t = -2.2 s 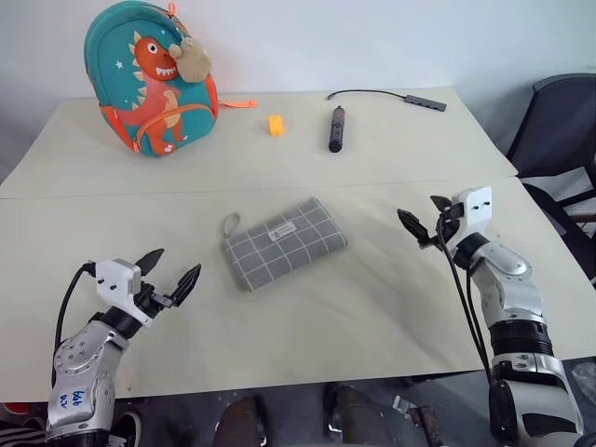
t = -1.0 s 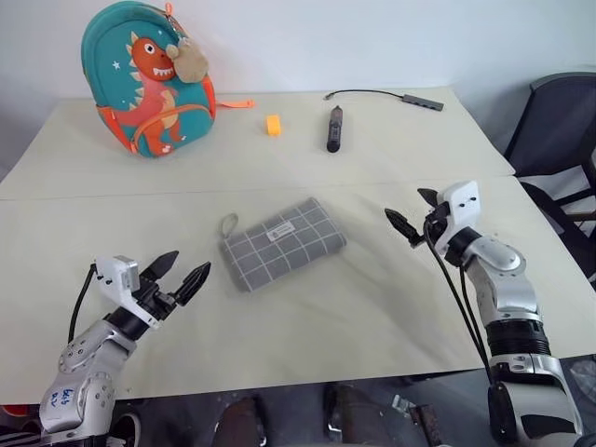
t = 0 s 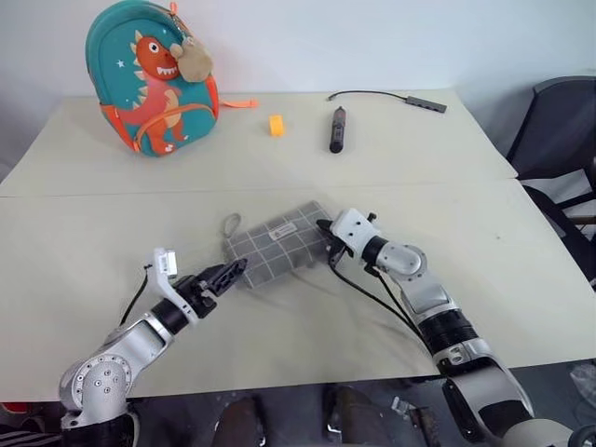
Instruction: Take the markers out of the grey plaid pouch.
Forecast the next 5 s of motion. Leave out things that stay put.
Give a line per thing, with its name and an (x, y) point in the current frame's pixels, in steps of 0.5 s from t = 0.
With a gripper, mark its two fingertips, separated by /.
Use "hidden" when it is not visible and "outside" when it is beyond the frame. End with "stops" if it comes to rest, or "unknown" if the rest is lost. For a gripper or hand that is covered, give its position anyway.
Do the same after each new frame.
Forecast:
grey plaid pouch: (281, 244) (279, 243) (282, 242) (281, 241) (278, 235) (293, 232) (308, 239) (305, 231) (314, 234) (313, 236) (301, 238)
left gripper: (241, 261)/(247, 260) (253, 249)/(249, 261) (253, 245)/(247, 262) (250, 252)/(248, 260) (241, 248)/(244, 250) (246, 240)/(253, 242) (262, 250)/(268, 254) (258, 239)/(264, 245) (270, 250)/(275, 256) (278, 258)/(282, 265) (279, 263)/(283, 269)
right gripper: (319, 240)/(316, 221) (320, 239)/(317, 224) (320, 239)/(318, 224) (321, 236)/(318, 222) (326, 213)/(332, 202) (313, 204)/(330, 173) (298, 214)/(314, 178) (293, 217)/(308, 181) (291, 221)/(308, 185) (288, 234)/(304, 200) (280, 260)/(297, 232)

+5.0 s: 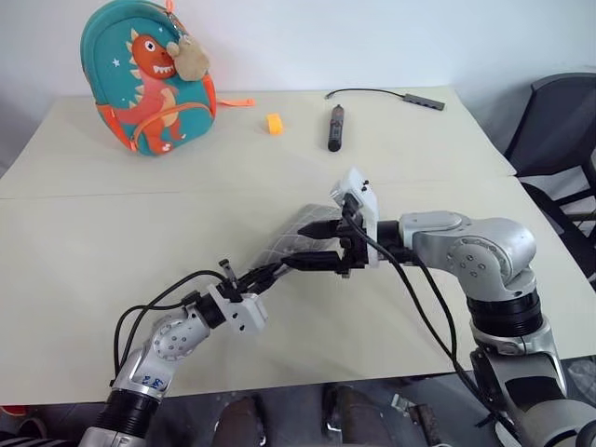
grey plaid pouch: (301, 238) (298, 238) (297, 238) (296, 240) (296, 241) (306, 236) (304, 232) (280, 233) (274, 217) (287, 218) (294, 227)
left gripper: (279, 263)/(283, 269) (279, 263)/(281, 269) (277, 262)/(278, 269) (277, 261)/(277, 269) (276, 260)/(276, 269) (266, 249)/(271, 254) (245, 239)/(255, 240) (223, 241)/(232, 242) (219, 234)/(230, 234) (239, 243)/(248, 247) (249, 254)/(257, 258)
right gripper: (280, 260)/(297, 232) (285, 240)/(299, 222) (292, 248)/(306, 232) (294, 265)/(307, 247) (298, 262)/(305, 253) (300, 213)/(303, 209) (307, 167)/(309, 163) (336, 169)/(339, 167) (366, 151)/(370, 148) (365, 166)/(369, 163) (380, 149)/(390, 145)

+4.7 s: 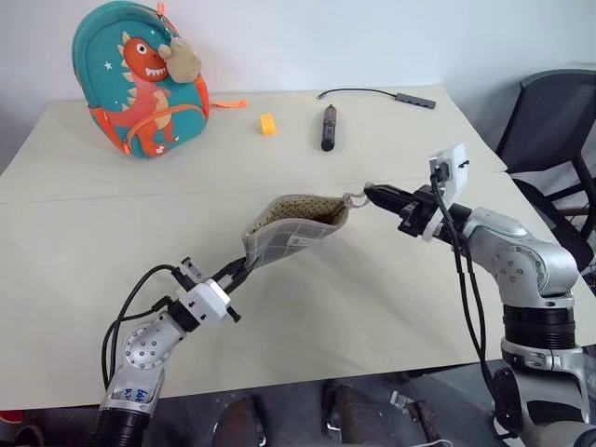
right gripper: (363, 191)/(367, 187) (391, 121)/(405, 116) (325, 198)/(334, 178) (314, 214)/(317, 205) (297, 231)/(297, 221) (290, 236)/(290, 225) (283, 240)/(284, 228) (275, 245)/(277, 231) (271, 248)/(272, 235) (269, 243)/(270, 236) (296, 227)/(297, 218)

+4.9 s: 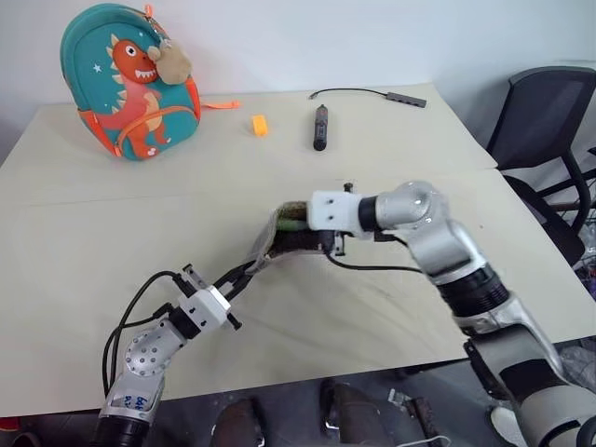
grey plaid pouch: (293, 234) (294, 231) (295, 228) (294, 228) (294, 227) (293, 227) (293, 228) (287, 237) (283, 238) (284, 241) (278, 241)
green highlighter marker: (300, 225) (323, 207) (359, 197) (371, 217) (382, 236) (386, 246) (386, 247) (386, 247) hidden hidden hidden
right gripper: (289, 230)/(290, 223) (326, 216)/(329, 202) (357, 210)/(362, 197) (367, 217)/(377, 201) (378, 224)/(392, 204) (342, 233)/(351, 197) (307, 237)/(311, 205) (286, 246)/(287, 225) (266, 251)/(266, 232) (261, 257)/(261, 238) (257, 254)/(257, 238)

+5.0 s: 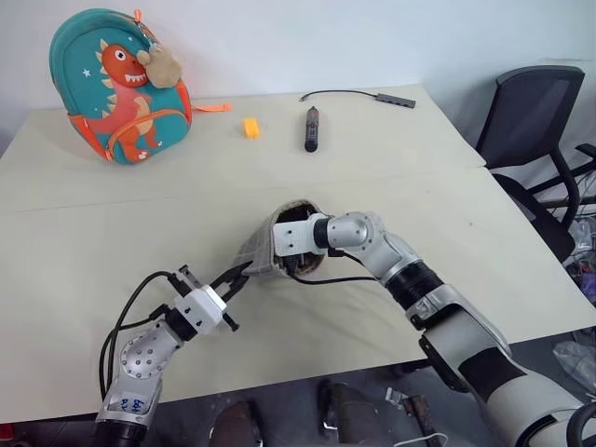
grey plaid pouch: (278, 241) (286, 241) (293, 240) (297, 241) (296, 240) (297, 240) (296, 241) (291, 242) (288, 243) stops
right gripper: (257, 254)/(257, 238) (264, 255)/(264, 239) (270, 255)/(270, 240) (273, 255)/(273, 238) (273, 255)/(274, 234) (276, 255)/(277, 232) (275, 252)/(276, 236) (270, 252)/(271, 239) (266, 255)/(266, 241) (263, 258)/(262, 243) (261, 256)/(261, 241)

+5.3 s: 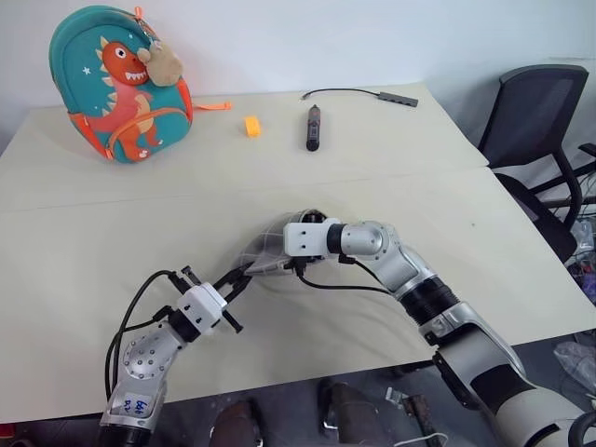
grey plaid pouch: (283, 245) (283, 243) (284, 244) (290, 231) (283, 240) (276, 249) (274, 254) (275, 255) (279, 254) (289, 242) (299, 230)
left gripper: (254, 262)/(253, 274) (252, 259)/(252, 272) (253, 261)/(252, 274) (250, 255)/(254, 264) (245, 264)/(252, 269) (240, 272)/(249, 275) (237, 278)/(246, 281) (234, 281)/(243, 286) (235, 280)/(244, 288) (244, 264)/(252, 273) (253, 249)/(260, 257)
right gripper: (261, 254)/(261, 239) (261, 254)/(261, 239) (259, 253)/(260, 237) (276, 245)/(277, 235) (267, 253)/(266, 242) (258, 260)/(256, 249) (249, 268)/(248, 256) (246, 274)/(244, 260) (252, 275)/(250, 261) (263, 260)/(261, 247) (273, 245)/(272, 234)

